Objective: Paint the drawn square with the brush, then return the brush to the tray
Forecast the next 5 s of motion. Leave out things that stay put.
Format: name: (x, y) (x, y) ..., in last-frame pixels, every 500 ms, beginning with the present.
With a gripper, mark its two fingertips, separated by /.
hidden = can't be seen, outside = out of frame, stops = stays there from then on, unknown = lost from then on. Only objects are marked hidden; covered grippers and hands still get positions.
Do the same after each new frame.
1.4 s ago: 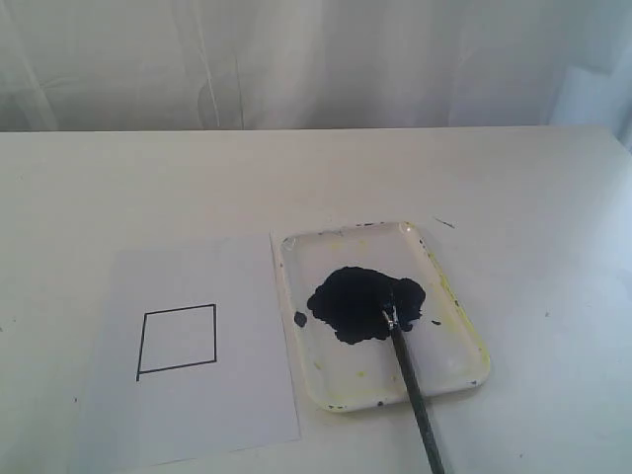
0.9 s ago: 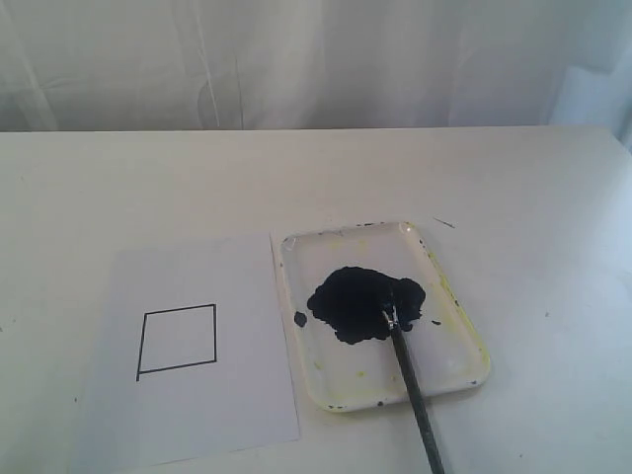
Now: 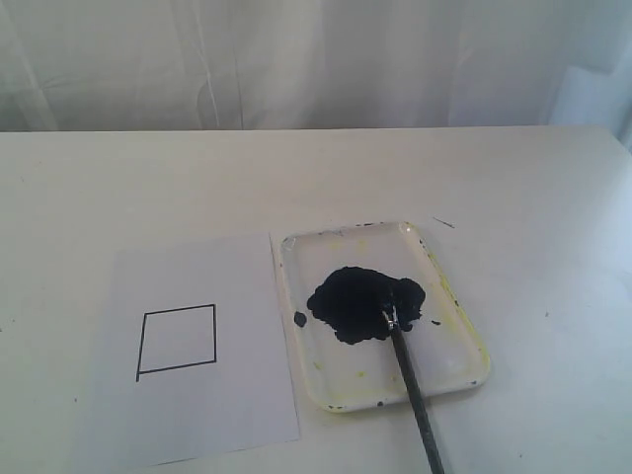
robot's left gripper: outside outside outside (22, 213)/(40, 217) (49, 214)/(90, 222) (95, 242)/(143, 253) (110, 243)/(160, 248) (95, 238)/(149, 234) (109, 249)/(160, 245) (115, 255)/(166, 252) (115, 255)/(165, 252)

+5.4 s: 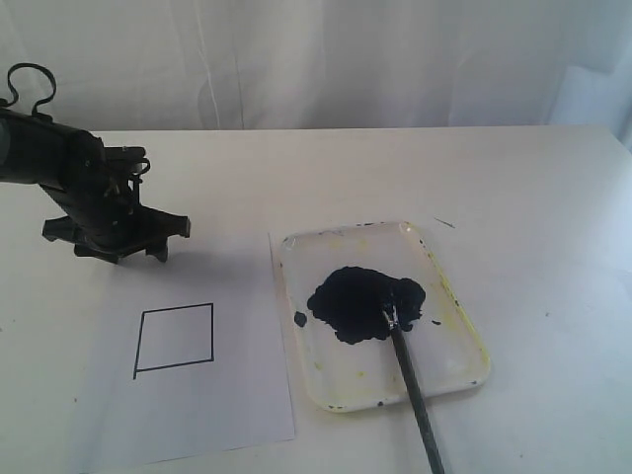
black paintbrush: (412, 387) (412, 387) (412, 387) (412, 387) (412, 387) (412, 387) (412, 387) (411, 387) (411, 387) (419, 384) (439, 354)
robot's right gripper: outside outside (517, 243)/(557, 239) (467, 333)/(510, 321) (433, 416)/(476, 403) (403, 431)/(434, 426) (400, 427)/(431, 424) (402, 441)/(433, 438) (409, 438)/(422, 436) (419, 422)/(433, 419) (428, 366)/(440, 360)

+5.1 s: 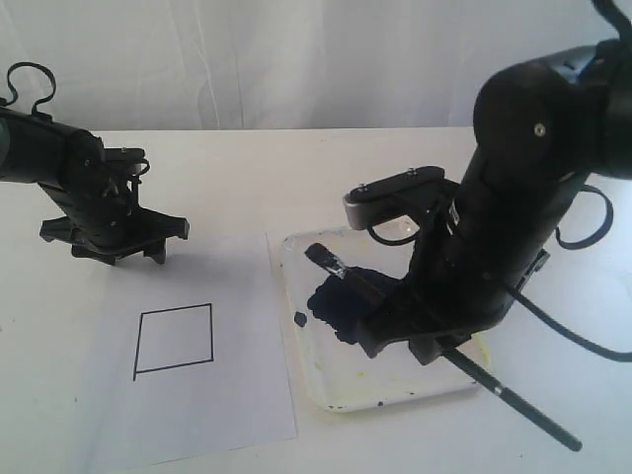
black paintbrush: (443, 348) (372, 324) (326, 338) (286, 349) (267, 348) (265, 344) (264, 347) (262, 348) (265, 351) (273, 359) (268, 353)
robot's right gripper: (420, 360)/(432, 354) (362, 346)/(371, 338) (331, 361)/(339, 353) (275, 365)/(283, 357) (274, 368)/(282, 359) (266, 362)/(274, 354) (262, 361)/(269, 353) (263, 366)/(271, 358) (265, 368)/(273, 359) (275, 382)/(283, 374) (268, 369)/(276, 361)

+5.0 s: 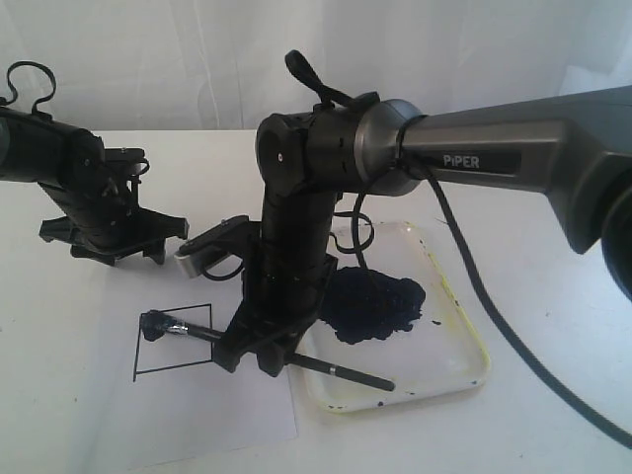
black paintbrush: (268, 353) (264, 346) (269, 354) (273, 362) (276, 362) (280, 356) (279, 355) (284, 352) (281, 354) (288, 349) (295, 345)
robot's right gripper: (268, 369)/(276, 361) (263, 361)/(271, 353) (271, 372)/(279, 364) (280, 385)/(287, 376) (284, 384)/(290, 374) (290, 375)/(295, 365) (292, 375)/(296, 365) (302, 370)/(305, 359) (299, 372)/(302, 361) (307, 367)/(310, 356) (314, 362)/(317, 351)

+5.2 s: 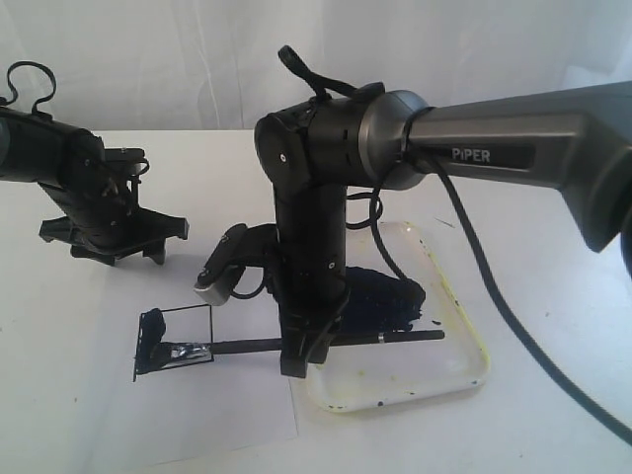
black paintbrush: (297, 344) (314, 344) (323, 341) (329, 352) (339, 348) (342, 336) (324, 334) (285, 317) (277, 321) (282, 320) (286, 326)
robot's right gripper: (315, 361)/(318, 351) (329, 367)/(331, 356) (339, 358)/(342, 347) (338, 366)/(340, 355) (358, 365)/(360, 354) (360, 353)/(362, 342) (343, 360)/(346, 349) (299, 331)/(302, 322) (290, 340)/(294, 330) (297, 338)/(300, 328) (304, 344)/(308, 334)

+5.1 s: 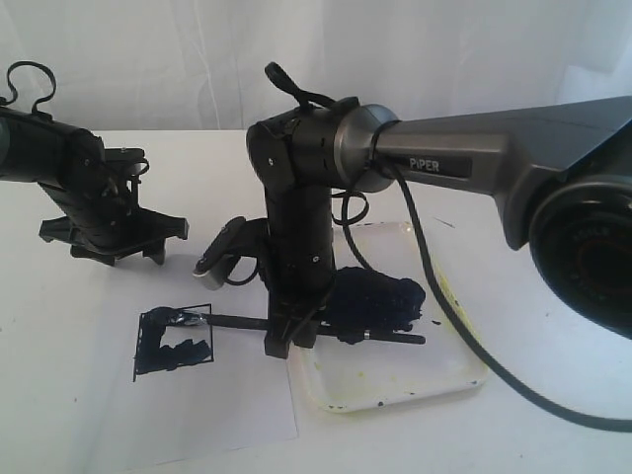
black paintbrush: (287, 327) (294, 322) (301, 318) (310, 320) (322, 322) (333, 322) (330, 318) (332, 323) (336, 330) (337, 334) (335, 336)
robot's right gripper: (305, 344)/(308, 335) (316, 336)/(320, 326) (319, 334)/(322, 324) (319, 334)/(323, 324) (341, 330)/(345, 321) (350, 341)/(353, 331) (348, 332)/(351, 322) (355, 355)/(357, 345) (357, 353)/(360, 343) (350, 345)/(353, 335) (356, 353)/(358, 342)

